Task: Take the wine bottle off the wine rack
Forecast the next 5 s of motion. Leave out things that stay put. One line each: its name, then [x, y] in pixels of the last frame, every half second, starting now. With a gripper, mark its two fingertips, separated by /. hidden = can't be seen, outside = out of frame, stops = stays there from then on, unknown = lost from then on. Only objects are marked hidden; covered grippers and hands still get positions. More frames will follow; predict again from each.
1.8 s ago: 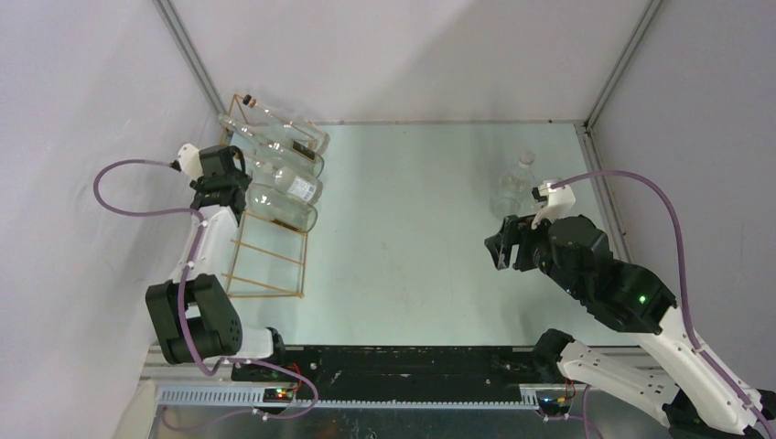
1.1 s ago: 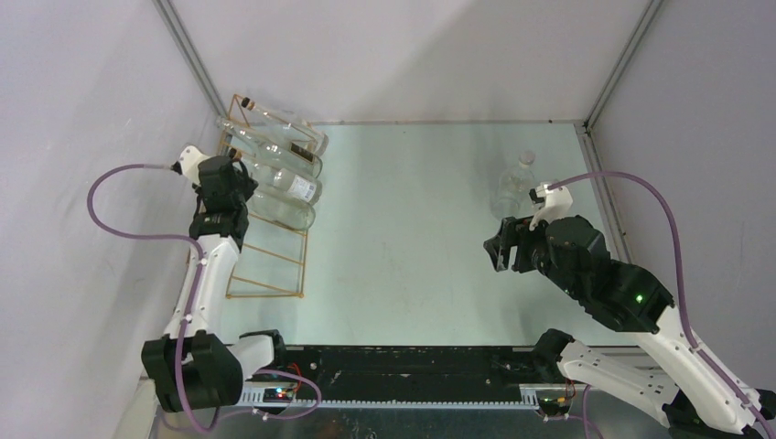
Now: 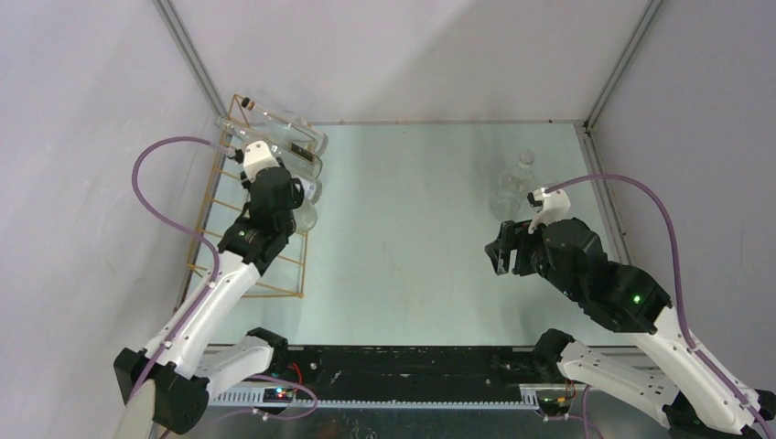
clear uncapped glass bottle: [290, 206] [330, 226] [389, 239] [421, 251] [423, 253] [423, 253] [422, 252] [422, 252] [422, 252] [426, 251] [447, 239]
robot's left gripper: [270, 183]/[283, 177] [302, 176]/[316, 173] [386, 197]/[400, 199] [418, 219]/[432, 222] [420, 217]/[441, 221] [413, 210]/[449, 215] [363, 186]/[405, 182] [298, 220]/[333, 207] [291, 226]/[324, 212] [276, 228]/[308, 212] [272, 217]/[310, 204]
robot's right gripper: [487, 246]/[515, 240] [490, 247]/[519, 241] [498, 248]/[527, 243] [498, 250]/[527, 244] [495, 250]/[525, 244] [494, 249]/[525, 243] [464, 246]/[497, 234] [416, 241]/[445, 223] [405, 231]/[428, 217] [415, 220]/[426, 214] [440, 205]/[451, 200]

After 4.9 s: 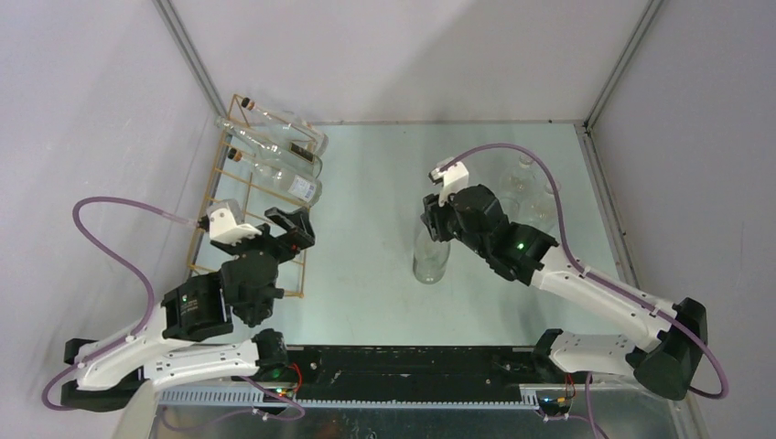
clear uncapped glass bottle: [432, 247] [484, 220] [504, 214] stops
robot's left gripper: [269, 223]/[305, 208] [297, 221]/[336, 213] [296, 224]/[334, 216] [296, 225]/[334, 219] [290, 223]/[327, 213] [254, 194]/[286, 172] [239, 173]/[266, 149] [247, 167]/[268, 143] [243, 165]/[263, 142] [245, 170]/[261, 153] [245, 166]/[255, 156]
robot's right gripper: [425, 214]/[436, 208] [483, 183]/[495, 181] [509, 177]/[521, 176] [507, 175]/[521, 175] [510, 144]/[540, 144] [467, 174]/[497, 165] [439, 236]/[464, 226] [454, 239]/[480, 230] stops

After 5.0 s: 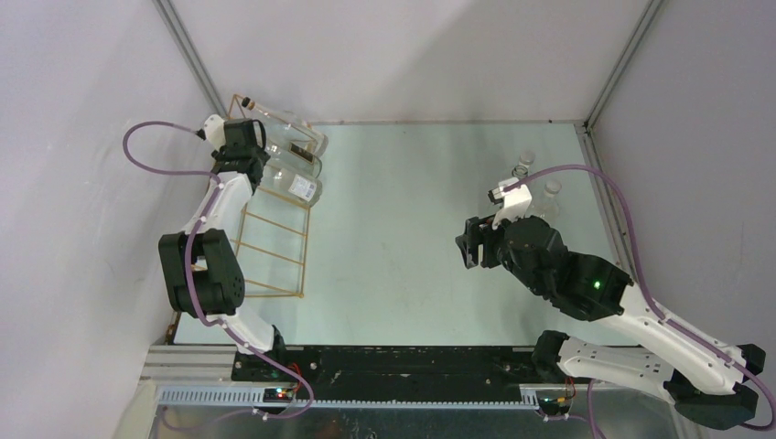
black-capped bottle with white label: [283, 178] [284, 179] [288, 181] [297, 182] [312, 187] [333, 203] [364, 213] [405, 237] [411, 240] stops
robot's left gripper: [245, 167]/[255, 156] [246, 166]/[255, 156] [255, 168]/[264, 160] [272, 167]/[282, 161] [294, 166]/[305, 162] [318, 169]/[329, 167] [354, 179]/[366, 179] [399, 205]/[411, 207] [409, 214]/[422, 216] [405, 211]/[433, 214] [388, 175]/[426, 176]
robot's right gripper: [458, 238]/[486, 228] [459, 238]/[486, 228] [460, 238]/[487, 228] [460, 238]/[487, 229] [460, 238]/[487, 229] [462, 241]/[490, 232] [468, 242]/[496, 233] [479, 242]/[509, 234] stops

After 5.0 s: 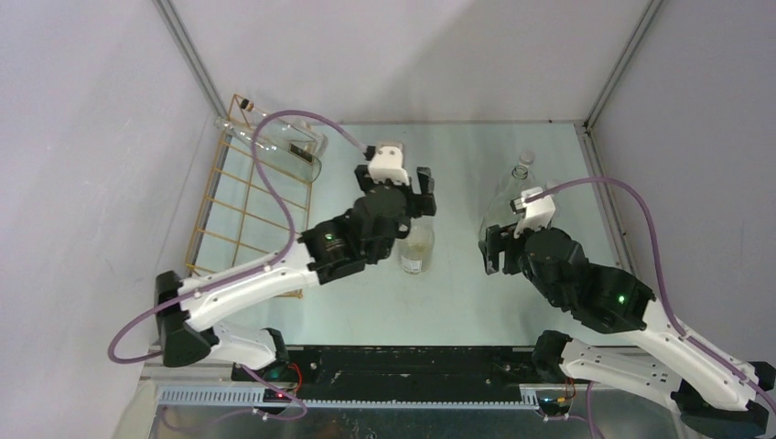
black-capped bottle with white label: [416, 243] [416, 243] [416, 243] [416, 243] [430, 249] [475, 252] [524, 250] stops
robot's left gripper: [392, 176]/[430, 178] [303, 207]/[337, 198] [288, 229]/[319, 216] [289, 229]/[322, 217] [290, 229]/[322, 216] [295, 227]/[327, 214] [294, 227]/[325, 214] [290, 231]/[321, 217] [290, 231]/[322, 218] [291, 232]/[323, 219] [273, 222]/[304, 204]
robot's right gripper: [480, 242]/[511, 232] [423, 227]/[454, 211] [402, 217]/[431, 203] [403, 216]/[419, 209] [409, 218]/[419, 213] [472, 222]/[484, 217] [537, 217]/[551, 218] [538, 211]/[551, 214] [539, 216]/[552, 219] [538, 206]/[561, 212] [554, 186]/[580, 194]

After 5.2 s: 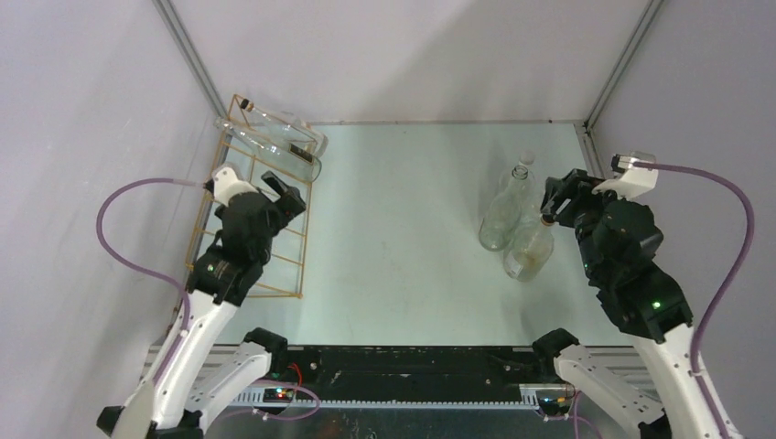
robot's left gripper: [266, 211]/[296, 190] [262, 169]/[289, 148] [250, 141]/[272, 120] [249, 141]/[266, 121] [243, 138]/[259, 119] [238, 141]/[253, 124] [236, 140]/[251, 123] [236, 138]/[246, 126] [238, 135]/[245, 125] [244, 136]/[251, 126] [257, 139]/[265, 131]
robot's right gripper: [549, 178]/[577, 184] [454, 216]/[481, 208] [438, 230]/[466, 221] [442, 228]/[471, 219] [445, 227]/[475, 219] [442, 227]/[471, 219] [442, 226]/[471, 218] [443, 225]/[473, 217] [442, 226]/[472, 217] [445, 225]/[475, 216] [451, 227]/[481, 219]

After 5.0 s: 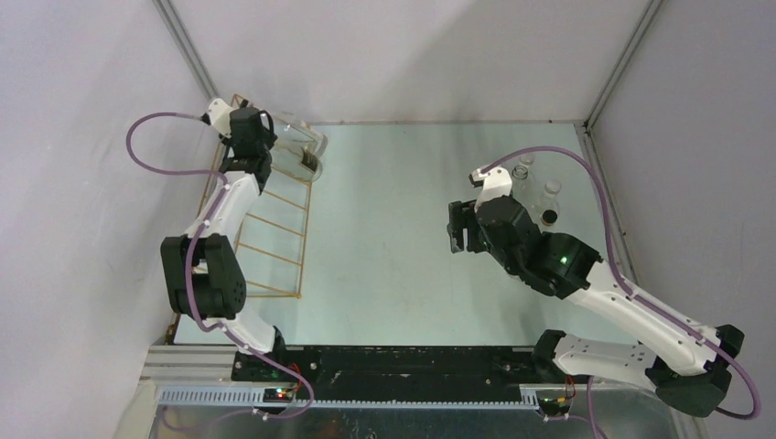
clear bottle with dark label: [286, 154] [302, 159] [331, 169] [374, 192] [403, 222] [411, 236] stops
robot's left gripper: [255, 139]/[263, 130] [277, 138]/[286, 131] [307, 141]/[318, 136] [369, 150]/[382, 150] [401, 195]/[414, 198] [405, 205]/[420, 208] [394, 198]/[428, 202] [361, 174]/[400, 173] [303, 200]/[338, 191] [299, 207]/[334, 197] [290, 209]/[325, 198]
robot's right gripper: [450, 226]/[480, 218] [455, 228]/[485, 221] [455, 230]/[485, 222] [465, 230]/[496, 223] [476, 237]/[507, 228] [472, 242]/[503, 232] [471, 242]/[502, 231] [454, 236]/[483, 223] [415, 220]/[444, 205] [397, 210]/[424, 196] [399, 199]/[414, 191]

